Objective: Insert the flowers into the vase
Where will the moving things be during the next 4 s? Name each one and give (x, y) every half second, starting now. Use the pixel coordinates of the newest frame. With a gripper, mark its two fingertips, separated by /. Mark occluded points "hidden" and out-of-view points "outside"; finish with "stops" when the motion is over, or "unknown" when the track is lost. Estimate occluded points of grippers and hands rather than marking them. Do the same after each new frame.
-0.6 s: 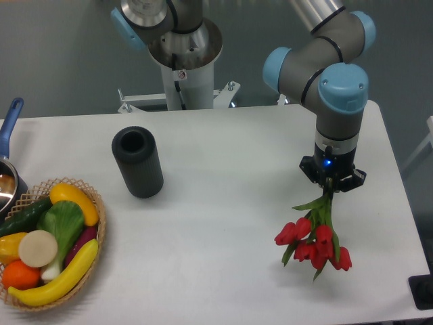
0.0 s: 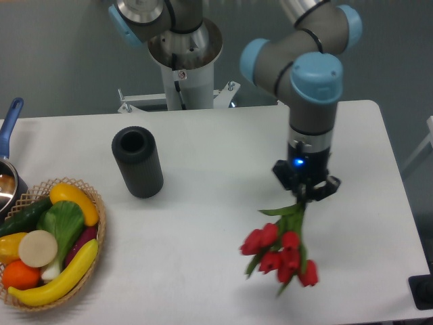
red tulip bouquet: (282, 249) (189, 221) (111, 182) (92, 108) (95, 114) (98, 121) (105, 126) (115, 131) (125, 136)
gripper: (303, 203)/(303, 203) (233, 219)/(233, 219) (133, 171)/(133, 171) (119, 120)/(119, 120) (118, 120)/(118, 120) (116, 126)/(116, 126) (122, 137)/(122, 137) (130, 150)/(125, 144) (150, 150)/(123, 122)

